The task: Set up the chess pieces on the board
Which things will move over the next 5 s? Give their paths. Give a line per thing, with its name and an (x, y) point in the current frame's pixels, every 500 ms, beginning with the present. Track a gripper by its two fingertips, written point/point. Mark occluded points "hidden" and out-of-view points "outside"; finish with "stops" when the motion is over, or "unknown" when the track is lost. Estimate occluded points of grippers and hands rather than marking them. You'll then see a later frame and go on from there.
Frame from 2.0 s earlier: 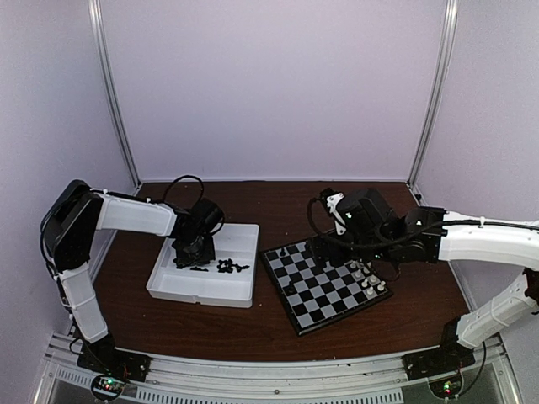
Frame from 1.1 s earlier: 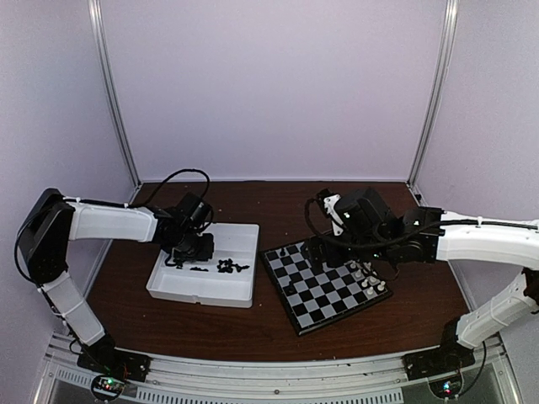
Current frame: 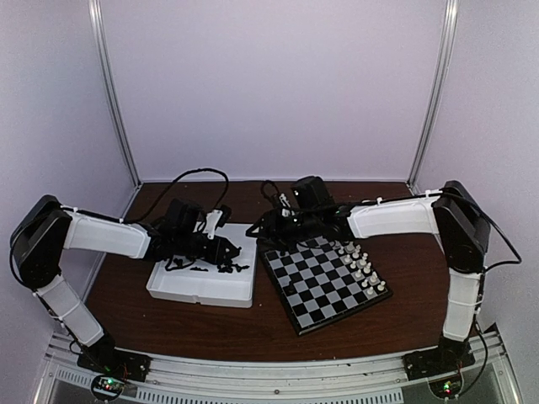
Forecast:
black chess pawn: (239, 250) (242, 257) (242, 257) (244, 247) (247, 244) (249, 243) (250, 243) hidden hidden hidden hidden
left gripper: (240, 252)/(239, 249) (243, 256)/(243, 252) (243, 255)/(243, 252) (245, 245)/(245, 242) (247, 243)/(247, 239) (249, 242)/(249, 238) (250, 242)/(250, 238) (250, 243)/(250, 237) (242, 228)/(241, 224) (235, 224)/(234, 220) (230, 228)/(230, 224)
right gripper: (247, 236)/(248, 231) (250, 247)/(241, 237) (256, 253)/(246, 243) (271, 248)/(260, 239) (269, 252)/(258, 243) (261, 259)/(252, 249) (258, 256)/(250, 246) (253, 250)/(250, 245) (279, 244)/(277, 240) (316, 265)/(314, 262) (326, 291)/(322, 289)

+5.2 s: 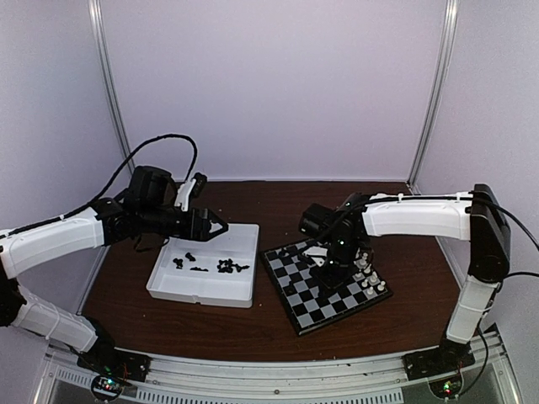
black chess pawn: hidden hidden hidden hidden (319, 314) (319, 312) (316, 303) (317, 311) (319, 311) (318, 311) hidden
left gripper: (228, 229)/(228, 226) (225, 233)/(225, 229) (221, 233)/(221, 230) (221, 234)/(220, 231) stops
right gripper: (324, 299)/(320, 297) (325, 308)/(321, 307) (326, 312)/(321, 312) (324, 313)/(320, 312) (322, 313)/(318, 312) (321, 312)/(317, 311) (318, 302)/(314, 300) (319, 309)/(315, 308) (321, 309)/(316, 307) (320, 310)/(316, 308) (322, 314)/(317, 313)

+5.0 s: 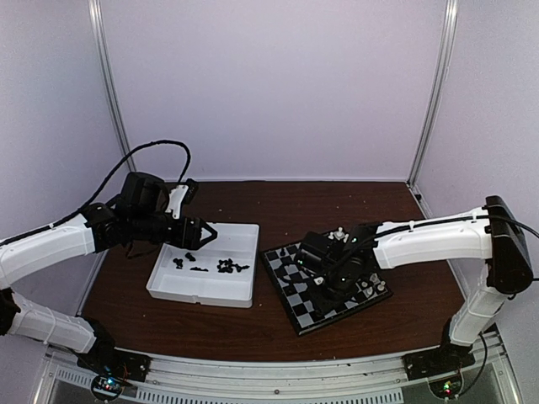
right gripper: (322, 315)/(318, 313) (321, 317)/(317, 316) (321, 318)/(317, 316) (322, 319)/(318, 317) (321, 302)/(317, 301) (318, 278)/(313, 277) (306, 257)/(302, 255) (295, 254)/(290, 253) (290, 257)/(286, 255) stops

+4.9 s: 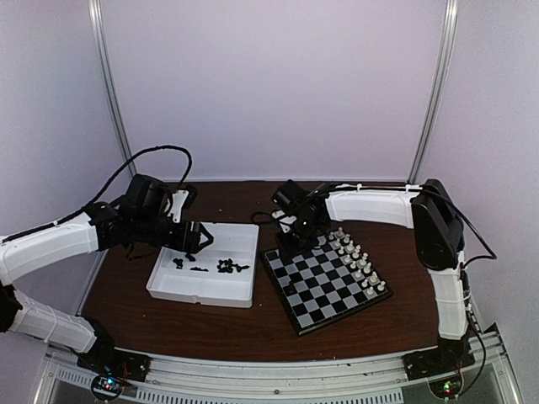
black chess piece: (190, 257) hidden hidden hidden (200, 266) (205, 264) (205, 266) hidden (196, 260) stops
left gripper: (213, 242)/(213, 237) (203, 252)/(204, 240) (197, 261)/(198, 242) (199, 259)/(202, 239) (200, 259)/(204, 239) (199, 261)/(206, 243) (199, 262)/(206, 243) (196, 263)/(204, 244) (199, 263)/(206, 245) stops
right gripper: (289, 258)/(284, 257) (298, 254)/(290, 249) (306, 250)/(296, 243) (308, 250)/(298, 243) (309, 251)/(298, 243) (309, 252)/(298, 244) (308, 251)/(298, 244) stops

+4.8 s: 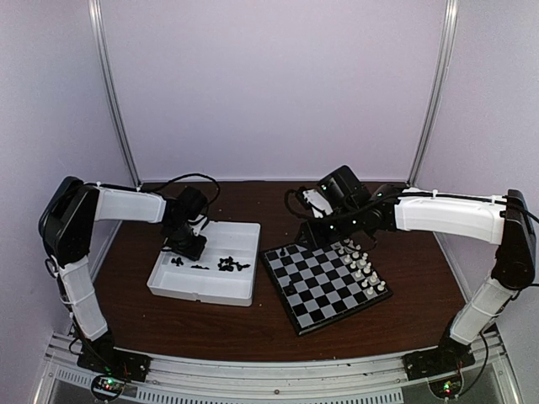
black chess piece: (194, 258) (194, 258) (194, 258) (194, 258) (194, 258) (194, 259) (193, 260) (192, 261) (195, 259) (207, 253) (220, 248)
left gripper: (196, 260)/(205, 242) (202, 256)/(205, 247) (200, 255)/(203, 247) (188, 256)/(193, 246) (186, 255)/(197, 249) (179, 260)/(202, 250) (181, 263)/(201, 252) (186, 262)/(195, 256) (191, 259)/(196, 255) (204, 255)/(207, 250) (218, 250)/(220, 245)
right gripper: (306, 250)/(295, 242) (303, 250)/(293, 242) (297, 247)/(288, 240) (297, 247)/(288, 240) (298, 248)/(288, 240) (300, 251)/(289, 243) (303, 251)/(293, 243) (304, 251)/(295, 242) (300, 251)/(291, 243) (272, 252)/(264, 244) (246, 252)/(238, 243)

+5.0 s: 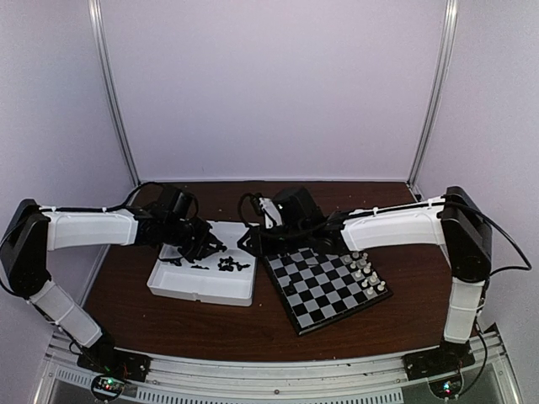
black chess piece: (221, 247) (224, 250) (224, 251) (223, 251) (223, 251) (232, 252) (265, 240) hidden hidden hidden hidden
left gripper: (219, 250)/(221, 245) (221, 252)/(224, 246) (221, 254)/(225, 248) (221, 255)/(224, 248) (220, 256)/(225, 246) (217, 255)/(224, 237) (207, 229)/(210, 222) (202, 226)/(203, 222) (197, 230)/(198, 226) stops
right gripper: (244, 252)/(237, 243) (236, 253)/(229, 245) (230, 259)/(225, 250) (226, 258)/(222, 251) (223, 255)/(221, 250) (231, 254)/(230, 251) (266, 242)/(263, 239) (274, 246)/(271, 243) (274, 256)/(270, 253) (274, 260)/(270, 257) (275, 262)/(271, 259)

